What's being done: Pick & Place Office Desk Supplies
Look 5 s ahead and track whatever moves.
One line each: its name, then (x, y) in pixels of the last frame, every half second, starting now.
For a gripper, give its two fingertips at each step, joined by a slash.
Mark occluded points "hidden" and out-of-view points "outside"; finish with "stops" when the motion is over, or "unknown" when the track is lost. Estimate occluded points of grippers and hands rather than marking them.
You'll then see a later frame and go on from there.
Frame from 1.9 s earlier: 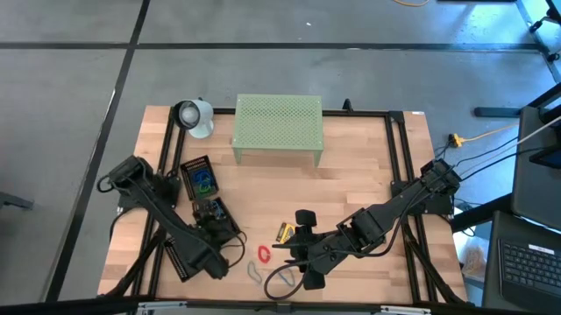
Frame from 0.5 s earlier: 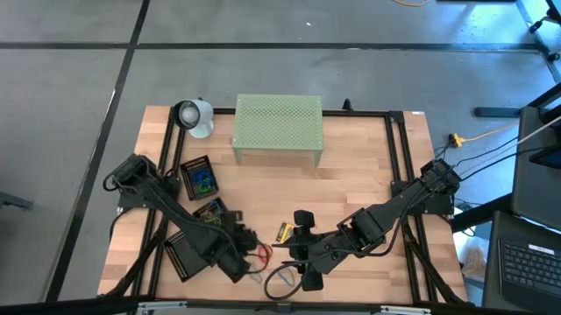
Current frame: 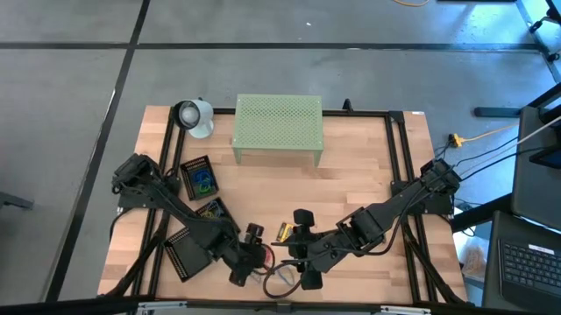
red rubber band: (264, 254) (264, 254) (264, 256) (260, 242) (253, 217) (227, 191) (195, 171) hidden hidden hidden (194, 191)
robot's left gripper: (266, 252)/(262, 264) (261, 249)/(256, 259) (263, 253)/(257, 262) (261, 257)/(261, 257) (263, 231)/(263, 232) (226, 185)/(226, 186) (197, 172)/(197, 172) (192, 172)/(194, 173) (195, 172)/(201, 176) (228, 186)/(232, 190) (263, 212)/(265, 219)
robot's right gripper: (282, 261)/(281, 245) (279, 254)/(279, 238) (276, 246)/(276, 231) stops

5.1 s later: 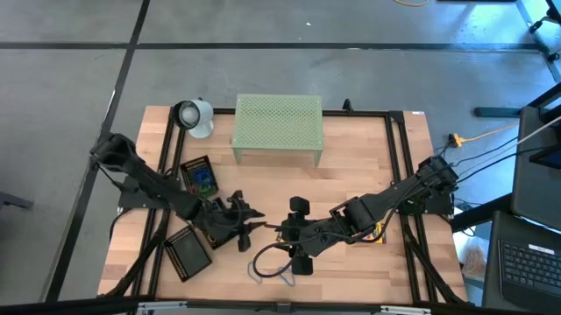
robot's left gripper: (265, 216)/(266, 222) (267, 229)/(268, 236) (272, 234)/(271, 243) (276, 223)/(277, 232) (279, 221)/(281, 227) (285, 224)/(287, 230) (287, 226)/(289, 232) (288, 225)/(290, 232) (278, 221)/(280, 228) (281, 224)/(284, 231) (281, 227)/(282, 229)
robot's right gripper: (276, 246)/(276, 231) (276, 246)/(276, 231) (270, 248)/(270, 233) (281, 272)/(280, 257) (286, 273)/(286, 259) (322, 253)/(326, 240) (321, 255)/(325, 243) (312, 252)/(315, 242) (310, 252)/(313, 241) stops

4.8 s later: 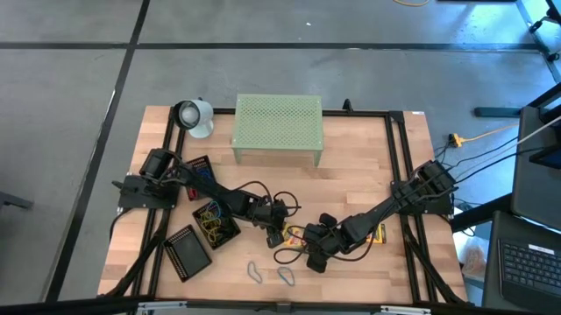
yellow crayon box: (295, 235) (293, 234) (287, 231) (286, 207) (280, 203) (243, 230) (197, 246) (181, 253) (181, 254) (184, 254) (187, 253)
robot's left gripper: (281, 226)/(283, 231) (282, 226)/(282, 226) (281, 219)/(281, 220) (277, 207)/(277, 207) (270, 204)/(270, 204) (241, 226)/(241, 226) (189, 248)/(189, 248) (183, 248)/(183, 248) (181, 255)/(181, 255) (185, 248)/(185, 252) (193, 239)/(194, 243)
robot's right gripper: (308, 248)/(311, 238) (306, 249)/(310, 239) (308, 251)/(311, 240) (308, 248)/(311, 237) (305, 256)/(307, 244) (303, 259)/(305, 247) (303, 259)/(305, 247) (302, 257)/(304, 245) (302, 257)/(304, 244) (300, 252)/(302, 240) (322, 239)/(328, 229)

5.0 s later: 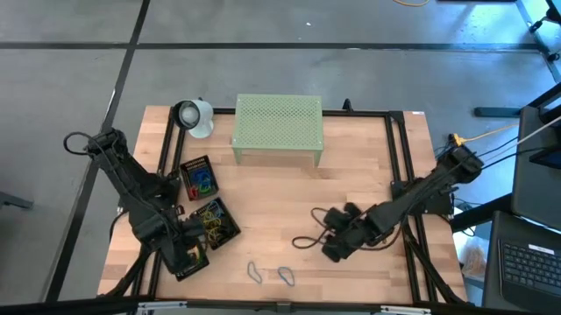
yellow crayon box: hidden hidden hidden hidden hidden (345, 232) (340, 232) (326, 230) (313, 227) stops
robot's left gripper: (193, 239)/(194, 243) (213, 222)/(214, 225) (223, 226)/(224, 230) (227, 227)/(228, 231) (232, 225)/(233, 229) (245, 230)/(245, 234) (258, 229)/(259, 233) (274, 228)/(273, 235) (286, 224)/(286, 233) (295, 214)/(298, 223) (297, 215)/(300, 223)
robot's right gripper: (322, 239)/(328, 229) (363, 241)/(371, 233) (376, 236)/(384, 229) (337, 237)/(343, 229) (361, 239)/(367, 230) (368, 235)/(374, 226) (357, 233)/(363, 224) (340, 233)/(346, 224) (318, 241)/(322, 232) (336, 243)/(342, 235) (340, 241)/(347, 233)

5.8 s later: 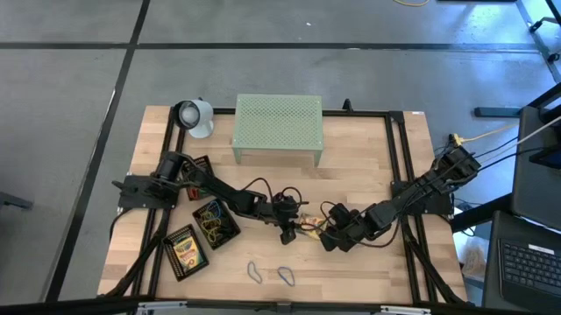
yellow crayon box: (314, 227) (313, 227) (312, 227) (310, 234) (307, 239) (303, 242) (303, 242) (300, 242) (297, 243) (294, 244) (293, 241)
robot's left gripper: (298, 219)/(300, 228) (297, 220)/(300, 228) (299, 220)/(302, 228) (301, 219)/(303, 228) (302, 215)/(304, 224) (299, 226)/(299, 235) (291, 238)/(288, 248) (294, 237)/(289, 248) (291, 242)/(284, 250) (292, 242)/(285, 249) (291, 233)/(286, 239)
robot's right gripper: (324, 234)/(331, 228) (316, 229)/(323, 224) (314, 226)/(321, 220) (312, 225)/(316, 221) (312, 229)/(315, 227) (314, 238)/(316, 236) (319, 241)/(321, 240) (311, 241)/(313, 240) (308, 242)/(310, 241) (301, 244)/(303, 243) (295, 250)/(296, 248)

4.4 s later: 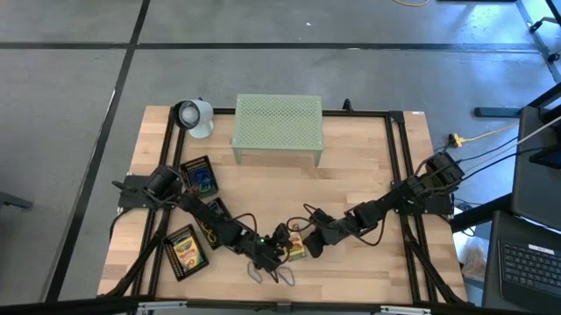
yellow crayon box: (295, 244) (294, 242) (293, 234) (293, 234) (276, 223) (259, 212) (240, 215) (219, 228) (198, 241) (189, 248) (189, 250)
robot's left gripper: (291, 242)/(284, 249) (292, 238)/(286, 245) (290, 233)/(286, 239) (291, 232)/(288, 237) (289, 233)/(289, 234) (277, 220)/(277, 222) (225, 186)/(226, 188) (188, 228)/(189, 230) (180, 242)/(181, 245) (185, 248)/(186, 252) (176, 240)/(179, 247)
robot's right gripper: (303, 243)/(304, 242) (296, 251)/(297, 248) (293, 242)/(295, 240) (296, 240)/(297, 238) (296, 239)/(297, 237) (303, 223)/(304, 220) (303, 218)/(304, 215) (302, 209)/(304, 205) (302, 208)/(303, 205) (301, 203)/(302, 199) (301, 201)/(302, 198)

